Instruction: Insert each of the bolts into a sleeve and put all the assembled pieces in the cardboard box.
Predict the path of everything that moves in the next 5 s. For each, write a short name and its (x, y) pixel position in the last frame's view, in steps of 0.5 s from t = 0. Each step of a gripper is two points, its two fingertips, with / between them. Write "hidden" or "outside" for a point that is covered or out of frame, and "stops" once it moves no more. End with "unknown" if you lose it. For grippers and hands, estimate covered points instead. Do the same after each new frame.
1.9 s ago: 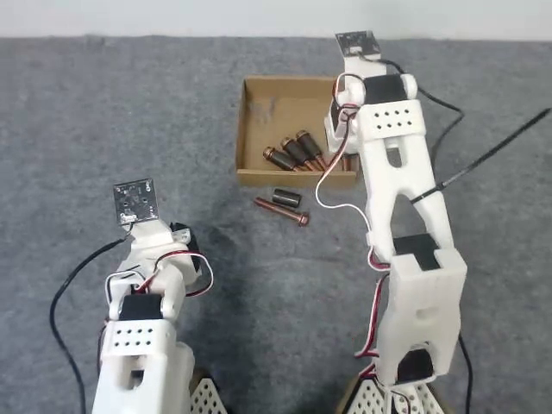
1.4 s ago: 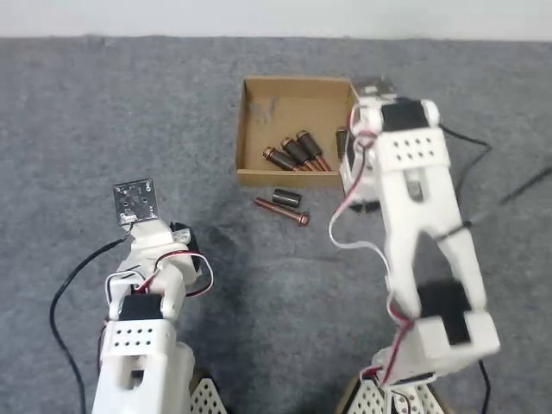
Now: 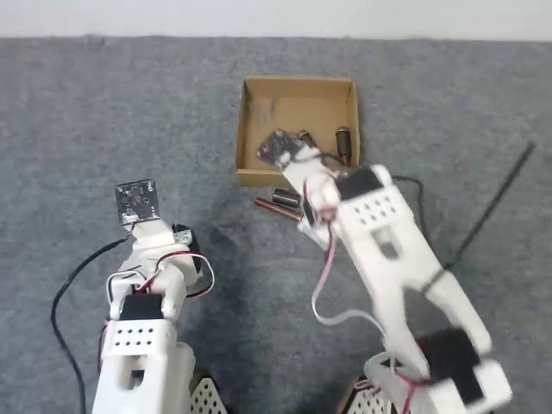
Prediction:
left gripper: (159, 235)/(174, 227) (159, 235)/(174, 227) (160, 235)/(175, 226) (160, 235)/(175, 226) (160, 235)/(175, 226) (160, 235)/(175, 226) (160, 235)/(175, 226) (160, 235)/(175, 226) (163, 225)/(180, 219) (170, 210)/(187, 207) (219, 204)/(226, 212)
right gripper: (317, 214)/(336, 202) (287, 208)/(300, 187) (284, 206)/(295, 186) (285, 206)/(293, 187) (284, 207)/(292, 190) (290, 204)/(297, 190) (332, 196)/(344, 188) (383, 224)/(398, 221) (417, 258)/(431, 259) (438, 282)/(452, 285) (437, 282)/(451, 286)

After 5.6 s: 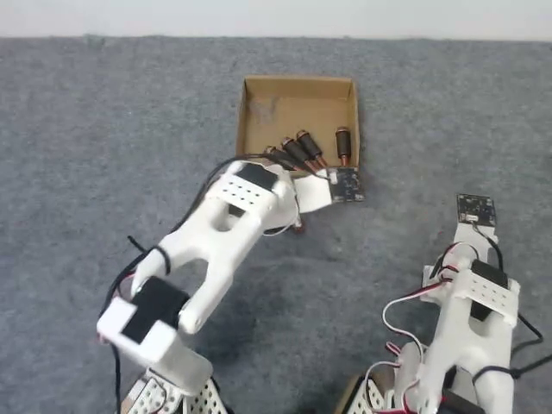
black sleeve: hidden hidden hidden hidden hidden hidden hidden hidden hidden (385, 171) (355, 145)
copper bolt: (279, 216) hidden hidden hidden hidden (246, 237) (246, 241) (246, 238) (223, 232) (190, 237) (183, 236)
left gripper: (278, 197)/(273, 217) (282, 203)/(278, 220) (287, 208)/(282, 223) (286, 214)/(283, 225) (261, 217)/(267, 223) (245, 223)/(256, 226) (244, 226)/(256, 230) (245, 223)/(256, 227) (219, 218)/(231, 220) (184, 223)/(195, 223) (177, 221)/(188, 221)
right gripper: (436, 283)/(450, 286) (435, 283)/(449, 286) (435, 282)/(448, 285) (434, 282)/(448, 285) (434, 282)/(448, 285) (434, 282)/(448, 285) (434, 282)/(448, 285) (434, 282)/(448, 285) (423, 261)/(437, 263) (386, 195)/(402, 191) (347, 156)/(364, 149)

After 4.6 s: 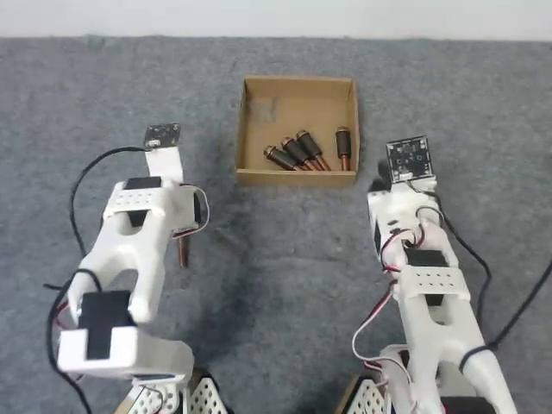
black sleeve: (385, 171) (348, 139) (325, 139) (318, 151) (314, 168) (319, 194) (321, 192) (321, 192) (319, 195) stops
copper bolt: (183, 239) (183, 235) (184, 235) (184, 235) (184, 235) (186, 234) (202, 221) (238, 160) (284, 139) (308, 144) (313, 150)
left gripper: (177, 224)/(188, 224) (177, 221)/(188, 221) (178, 220)/(189, 220) (178, 220)/(189, 220) (178, 220)/(189, 220) (180, 219)/(191, 219) (197, 206)/(208, 207) (232, 154)/(244, 156) (277, 134)/(292, 138) (300, 138)/(317, 143) (304, 144)/(320, 149)
right gripper: (377, 180)/(393, 174) (340, 150)/(356, 142) (315, 149)/(334, 142) (308, 163)/(327, 154) (303, 180)/(323, 170) (310, 206)/(327, 196) (312, 204)/(329, 195) (312, 204)/(329, 195) (310, 206)/(327, 197) stops

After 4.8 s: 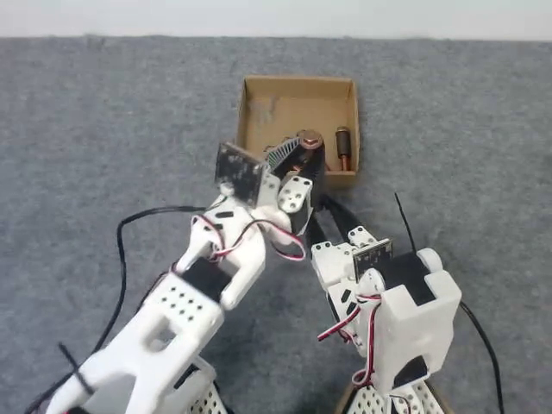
black sleeve: (317, 198) hidden hidden hidden (320, 199) (319, 200) (318, 200) (318, 200) (318, 200) (320, 198) (329, 185)
copper bolt: (311, 145) (315, 157) (318, 169) (314, 184) (319, 191) (320, 195) (318, 198) (318, 198) (318, 198) (320, 196) (329, 184)
left gripper: (303, 139)/(319, 144) (307, 151)/(322, 157) (311, 163)/(326, 169) (307, 179)/(320, 184) (302, 183)/(323, 195) (301, 181)/(328, 194) (291, 175)/(325, 189) (226, 170)/(266, 176) (146, 179)/(188, 173) (134, 207)/(168, 199) (148, 229)/(160, 226)
right gripper: (308, 208)/(325, 198) (308, 208)/(326, 199) (308, 208)/(326, 199) (307, 209)/(325, 201) (309, 208)/(327, 199) (309, 208)/(327, 199) (309, 208)/(327, 199) (309, 208)/(327, 199) (309, 208)/(327, 199) (311, 205)/(329, 197) (319, 192)/(337, 184)

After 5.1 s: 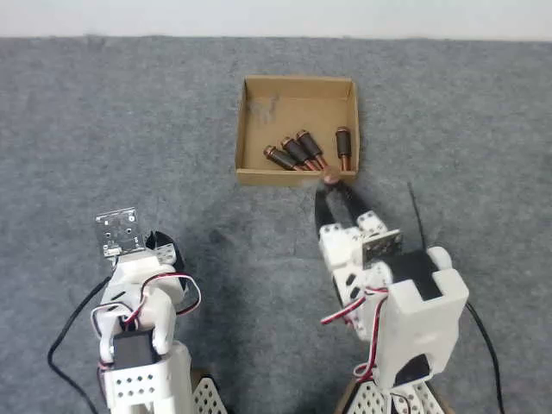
black sleeve: (330, 182) (323, 121) (319, 99) (328, 118) hidden hidden (325, 141) stops
copper bolt: (330, 181) (323, 121) (321, 103) (329, 125) (332, 140) (329, 147) stops
left gripper: (151, 233)/(159, 231) (150, 243)/(159, 241) (150, 247)/(159, 245) (150, 247)/(159, 245) (151, 246)/(160, 245) (152, 246)/(161, 244) (157, 245)/(165, 244) stops
right gripper: (321, 190)/(339, 182) (314, 126)/(332, 119) (311, 105)/(328, 99) (320, 123)/(336, 119) (323, 135)/(340, 131) (319, 141)/(338, 138) (343, 139)/(362, 137) (368, 137)/(387, 135) (389, 163)/(407, 161) (396, 234)/(413, 232) (386, 253)/(401, 252)

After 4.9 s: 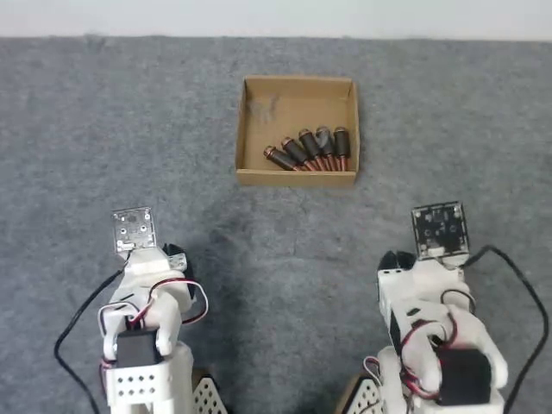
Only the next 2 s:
right gripper: (389, 254)/(404, 253) (375, 252)/(388, 250) (386, 285)/(396, 285) (384, 283)/(394, 285) (383, 281)/(393, 284)

